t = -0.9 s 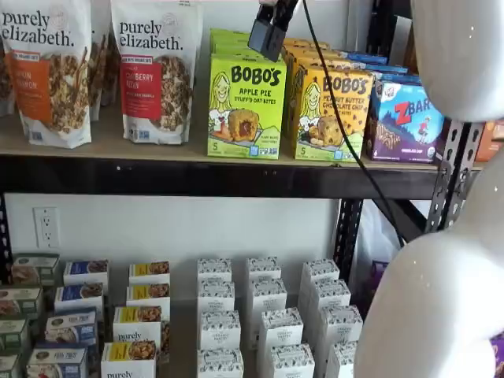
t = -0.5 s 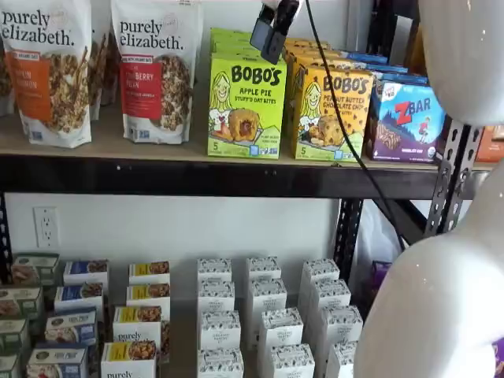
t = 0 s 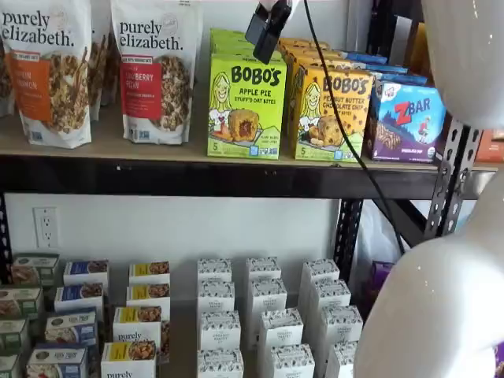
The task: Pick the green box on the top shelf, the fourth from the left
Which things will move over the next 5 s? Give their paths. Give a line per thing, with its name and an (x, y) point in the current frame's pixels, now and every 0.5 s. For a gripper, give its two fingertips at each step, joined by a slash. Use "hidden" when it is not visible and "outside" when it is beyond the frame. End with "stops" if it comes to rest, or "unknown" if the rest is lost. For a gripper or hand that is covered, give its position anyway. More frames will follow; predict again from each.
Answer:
robot gripper: (261, 61)/(250, 41) (254, 62)/(246, 40) (252, 72)/(245, 50) (250, 83)/(243, 60) (248, 91)/(242, 67) (248, 93)/(242, 69) (249, 95)/(243, 72) (248, 96)/(243, 76) (246, 96)/(243, 81) (245, 96)/(242, 85) (244, 96)/(242, 86)

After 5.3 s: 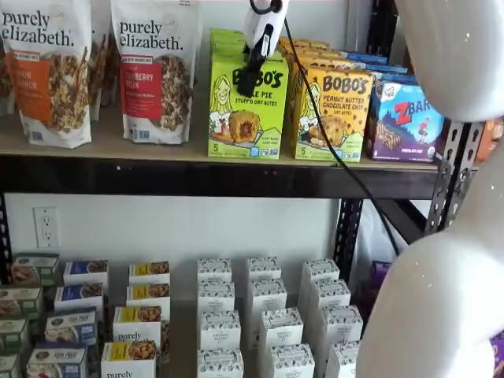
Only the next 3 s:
green Bobo's apple pie box: (247, 107) (248, 105) (249, 104) (257, 101) (269, 99) (287, 103) (302, 109)
robot gripper: (245, 95)/(243, 86) (245, 94)/(243, 84) (246, 92)/(243, 82) (253, 88)/(250, 79) (266, 86)/(262, 76) (283, 89)/(279, 79) (297, 95)/(292, 85)

